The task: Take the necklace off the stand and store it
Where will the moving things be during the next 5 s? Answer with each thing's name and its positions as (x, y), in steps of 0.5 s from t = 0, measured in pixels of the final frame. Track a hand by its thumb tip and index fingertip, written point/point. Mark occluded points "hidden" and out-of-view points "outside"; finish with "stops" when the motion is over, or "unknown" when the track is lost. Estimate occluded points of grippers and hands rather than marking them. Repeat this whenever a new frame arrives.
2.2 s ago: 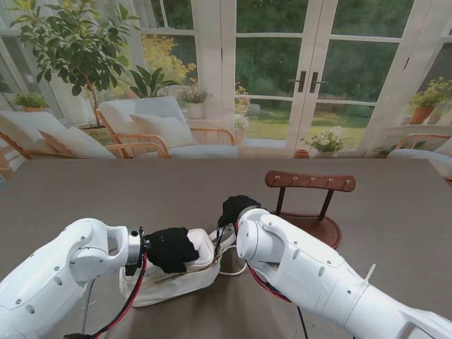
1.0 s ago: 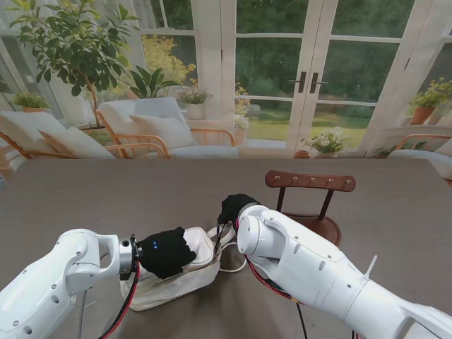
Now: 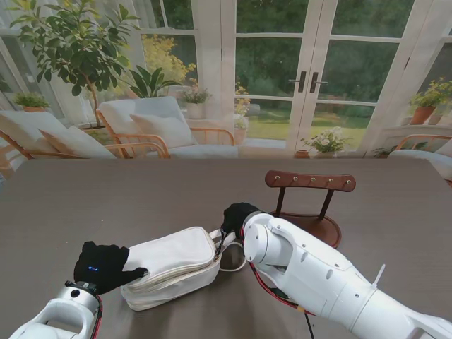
white zippered pouch: (172, 268) (172, 266) (172, 261) (171, 257) (171, 254) stops
left hand: (146, 272)/(129, 251) (145, 269)/(122, 259) (146, 254)/(128, 243) (147, 239)/(134, 228) (154, 235)/(146, 220) (172, 245)/(168, 222) (190, 255)/(191, 224) (199, 262)/(203, 227) (197, 264)/(203, 231) (195, 266)/(202, 234) (193, 267)/(202, 235)
right hand: (224, 232)/(222, 228) (223, 237)/(221, 232) (219, 247)/(219, 242) (216, 257)/(217, 251) (214, 263)/(215, 256) (214, 262)/(215, 256) (213, 262)/(215, 256) (214, 259)/(216, 253) (217, 251)/(219, 246) (219, 245)/(221, 240) (217, 241)/(219, 236)

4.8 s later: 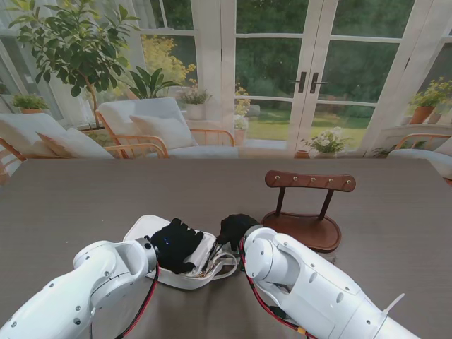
left hand: (194, 267)/(202, 234) (192, 267)/(202, 235) (191, 269)/(201, 237) (191, 270)/(201, 237) (191, 270)/(201, 237) (191, 270)/(201, 237) (190, 270)/(201, 237) (189, 270)/(199, 237) (188, 267)/(196, 234) (186, 258)/(192, 224) (187, 242)/(191, 214)
right hand: (218, 242)/(220, 237) (216, 239)/(218, 235) (222, 229)/(223, 225) (223, 225)/(223, 221) (223, 222)/(224, 218) (227, 225)/(229, 215) (230, 231)/(234, 210) (227, 234)/(231, 205) (226, 228)/(231, 200) (227, 218)/(232, 195) (229, 207)/(237, 192)

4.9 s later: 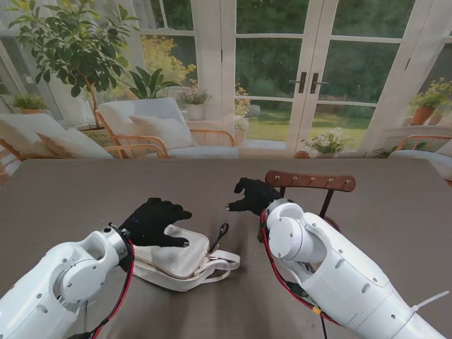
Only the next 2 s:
right hand: (227, 207)/(236, 191) (234, 205)/(241, 192) (253, 208)/(257, 193) (275, 217)/(277, 201) (280, 222)/(282, 206)

